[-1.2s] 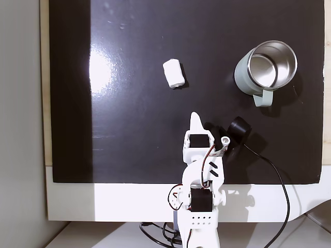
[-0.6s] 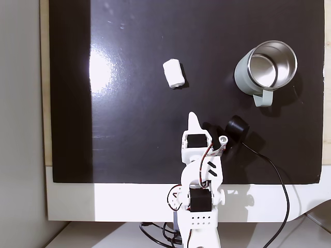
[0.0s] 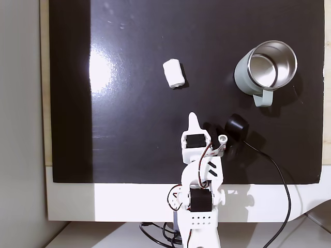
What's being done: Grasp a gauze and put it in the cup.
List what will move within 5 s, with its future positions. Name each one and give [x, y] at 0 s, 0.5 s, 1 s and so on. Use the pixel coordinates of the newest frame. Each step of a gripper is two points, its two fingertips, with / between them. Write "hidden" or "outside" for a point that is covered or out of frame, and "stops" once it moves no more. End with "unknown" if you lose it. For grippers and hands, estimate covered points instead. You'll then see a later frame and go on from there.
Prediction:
white robot gripper: [192, 113]/[194, 116] [201, 93]/[203, 97] [193, 82]/[201, 90] [183, 74]/[198, 83] [171, 73]/[190, 76] [167, 74]/[184, 73] [168, 74]/[182, 73] [186, 70]/[200, 72] [238, 60]/[249, 70] [284, 58]/[289, 70] [292, 64]/[295, 77]

